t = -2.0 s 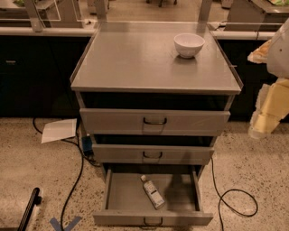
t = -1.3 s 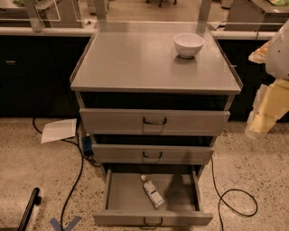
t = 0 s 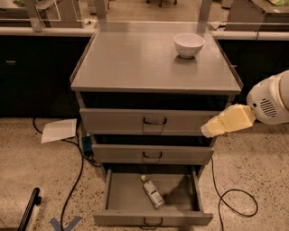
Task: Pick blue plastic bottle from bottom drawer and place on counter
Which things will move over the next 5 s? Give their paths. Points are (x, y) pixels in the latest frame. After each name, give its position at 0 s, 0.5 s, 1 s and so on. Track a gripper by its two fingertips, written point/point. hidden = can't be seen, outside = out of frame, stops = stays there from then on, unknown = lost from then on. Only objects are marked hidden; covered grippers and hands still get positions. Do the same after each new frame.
robot gripper: (204, 131)/(218, 117) (200, 143)/(211, 131) (183, 160)/(190, 152) (179, 163)/(186, 156) (176, 167)/(182, 160) (170, 173)/(175, 166) (159, 183)/(164, 178) (158, 181)/(163, 177) (157, 183)/(161, 179) (155, 186)/(159, 182) (151, 194)/(155, 189)

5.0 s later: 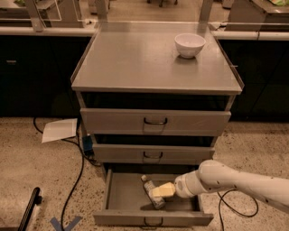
robot gripper: (151, 194)/(155, 189) (153, 195)/(157, 191) (154, 197)/(158, 193) (154, 199)/(158, 195) (150, 200)/(155, 196) (147, 202)/(153, 198) (145, 203)/(151, 198) (144, 201)/(153, 197) (142, 199)/(158, 194) (141, 194)/(161, 190) (140, 195)/(161, 190)

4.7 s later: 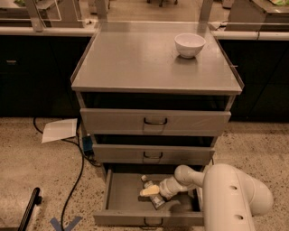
clear plastic bottle with white cap: (153, 193) (153, 193) (153, 193) (153, 193) (153, 193) (146, 192) (146, 191) (146, 192) (149, 191) (153, 189) (160, 193)
robot gripper: (140, 194)/(161, 189) (140, 196)/(160, 191) (137, 196)/(159, 192) (136, 197)/(157, 192) (137, 198)/(156, 193) (141, 199)/(150, 194) (142, 199)/(149, 194) (142, 199)/(150, 194) (146, 197)/(154, 194) (153, 194)/(160, 193) (162, 197)/(168, 197)

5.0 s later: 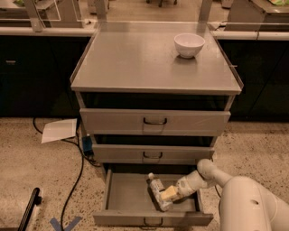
clear plastic bottle with white cap: (160, 193) (166, 198) (167, 199) (166, 187) (168, 174) (170, 172) (168, 173) (166, 171) (165, 160) (163, 149) (161, 144)
robot gripper: (162, 197)/(168, 197) (169, 202)/(175, 201) (170, 203)/(176, 201) (170, 193)/(175, 190) (173, 183)/(177, 177) (175, 182)/(178, 176) (174, 182)/(178, 176) (173, 181)/(177, 175) (174, 172)/(177, 163) (174, 161)/(177, 150) (171, 152)/(176, 140)

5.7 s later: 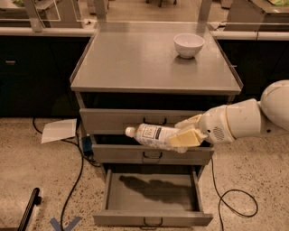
clear plastic bottle with white cap: (158, 138) (156, 116) (155, 96) (149, 83) (147, 75) (146, 70) (141, 70) (136, 71) (136, 70) (138, 72) (140, 74)
robot gripper: (168, 141)/(174, 128) (165, 118)/(171, 104) (162, 97)/(169, 84) (156, 81)/(162, 71) (153, 72)/(158, 64) (151, 66)/(156, 60) (147, 64)/(151, 59) (143, 64)/(148, 60) (143, 64)/(148, 60) (142, 65)/(147, 60) (141, 66)/(147, 60)

